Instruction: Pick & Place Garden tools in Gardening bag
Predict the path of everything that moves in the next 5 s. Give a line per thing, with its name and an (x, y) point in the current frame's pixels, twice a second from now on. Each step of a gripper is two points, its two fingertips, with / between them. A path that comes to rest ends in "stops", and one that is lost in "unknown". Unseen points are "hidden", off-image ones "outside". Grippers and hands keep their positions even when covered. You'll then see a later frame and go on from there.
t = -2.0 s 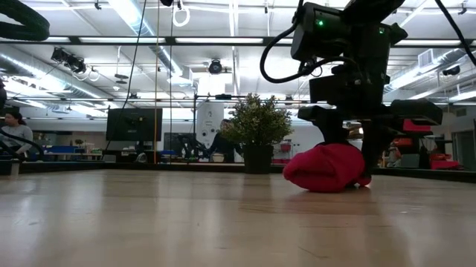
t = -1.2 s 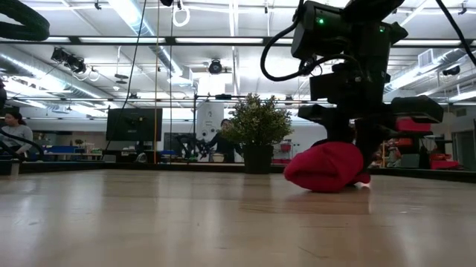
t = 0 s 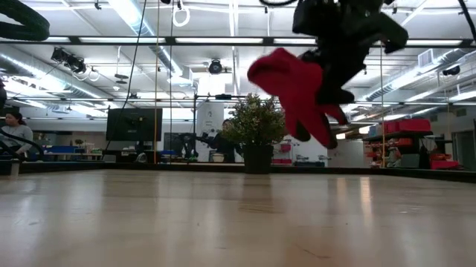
red and black gardening glove: (300, 94) (303, 33) (300, 16) (299, 6) hidden hidden (265, 1) (263, 1) (262, 1) (258, 2) (244, 3)
robot's right gripper: (318, 107)/(316, 107) (313, 45)/(312, 46) outside outside outside outside outside outside outside outside outside

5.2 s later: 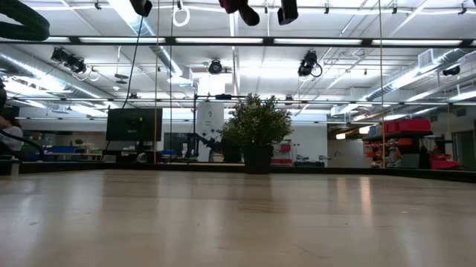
red and black gardening glove: (238, 3) (237, 2) (237, 3) (237, 3) (237, 4) (239, 3) (240, 3) (240, 3) (236, 5) (228, 16) (221, 21)
robot's left gripper: outside outside outside outside outside/(239, 10) outside/(242, 5) outside outside outside (240, 5)/(239, 6) outside

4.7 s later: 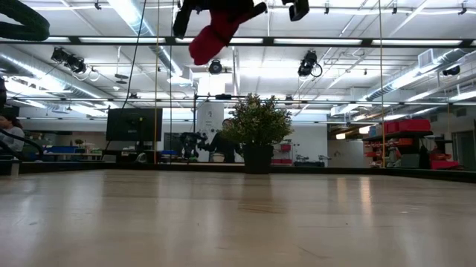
red and black gardening glove: (225, 22) (219, 20) (221, 27) (223, 33) (224, 36) (220, 29) (208, 11) (193, 5) hidden hidden hidden
robot's left gripper: (240, 5)/(239, 7) outside (238, 8)/(238, 10) (240, 14)/(240, 15) (242, 8)/(241, 8) outside outside outside outside outside outside

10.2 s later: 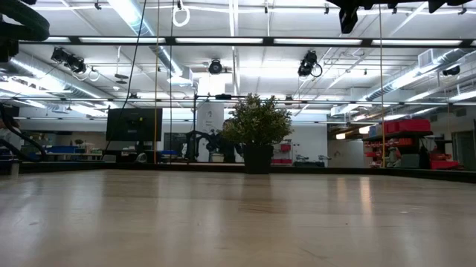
robot's left gripper: outside outside outside outside outside outside outside (141, 9)/(141, 9) (146, 27)/(146, 27) (135, 20)/(135, 20) (120, 12)/(120, 12)

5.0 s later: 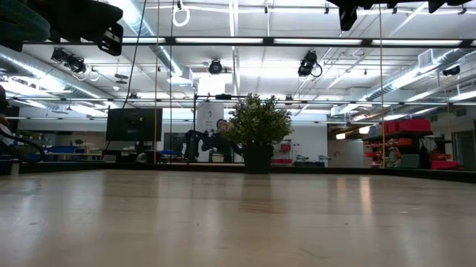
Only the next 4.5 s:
robot's left gripper: (120, 12)/(120, 12) (122, 36)/(122, 36) (116, 35)/(116, 35) (113, 46)/(113, 46) (108, 52)/(108, 52) stops

